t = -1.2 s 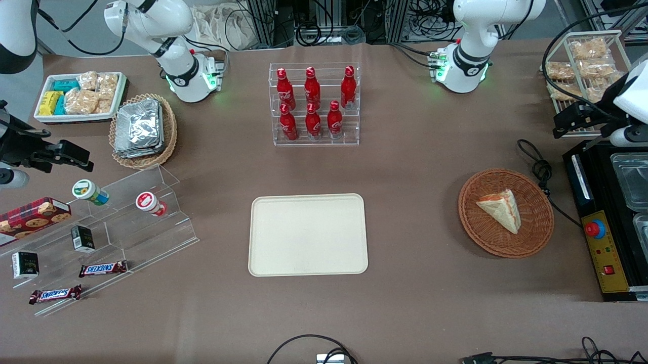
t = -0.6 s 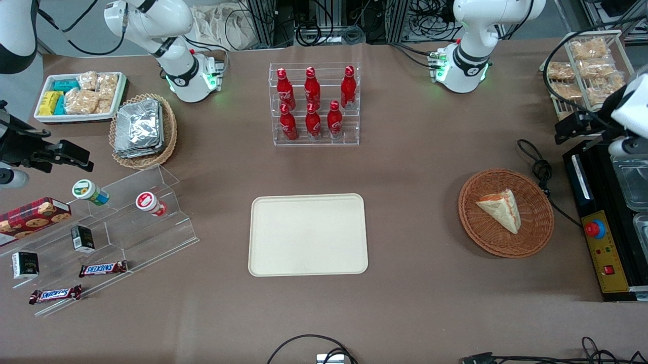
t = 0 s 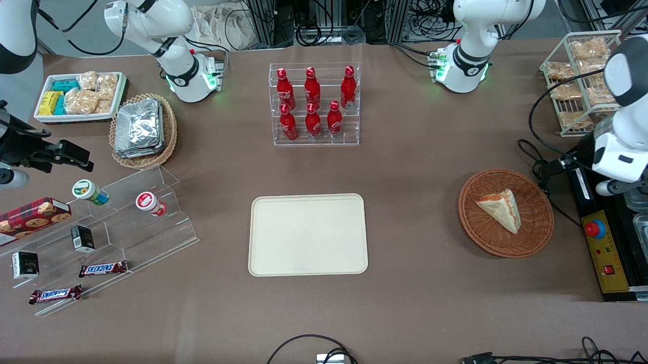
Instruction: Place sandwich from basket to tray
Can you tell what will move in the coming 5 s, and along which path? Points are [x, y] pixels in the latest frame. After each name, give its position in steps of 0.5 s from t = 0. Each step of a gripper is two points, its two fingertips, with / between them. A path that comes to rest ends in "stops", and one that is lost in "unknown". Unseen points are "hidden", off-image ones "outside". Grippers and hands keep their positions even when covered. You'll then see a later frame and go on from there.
triangular sandwich: [502, 209] [502, 209] [502, 209] [502, 209] [502, 209] [502, 211] [503, 209] [503, 204] [482, 199] [439, 207] [391, 219]
gripper: [545, 175]/[578, 162] [526, 187]/[551, 172] [513, 198]/[534, 182] [501, 210]/[518, 192] [492, 214]/[509, 197] [495, 211]/[502, 204] [495, 205]/[501, 201] [502, 194]/[511, 193] [481, 186]/[491, 186] [436, 187]/[446, 188] [382, 198]/[393, 198]

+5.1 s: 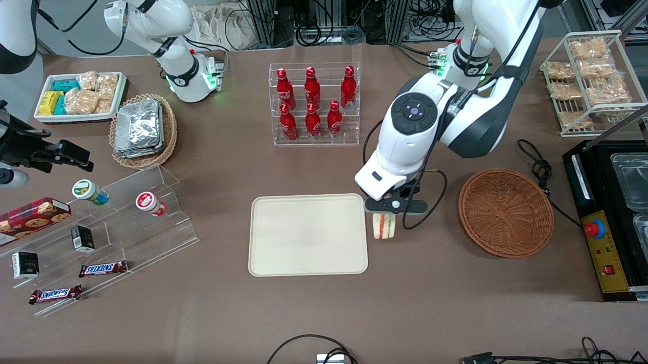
triangular sandwich: [384, 220] [367, 227] [351, 233] stops
gripper: [380, 199]/[390, 200] [361, 211]/[370, 211] [348, 217]/[356, 218] [343, 223]/[351, 223] [340, 225]/[352, 226] [327, 222]/[354, 222] [337, 224]/[366, 222] [368, 235]/[400, 229] [419, 246]/[454, 234] [471, 229]/[508, 217] [504, 217]/[542, 207]

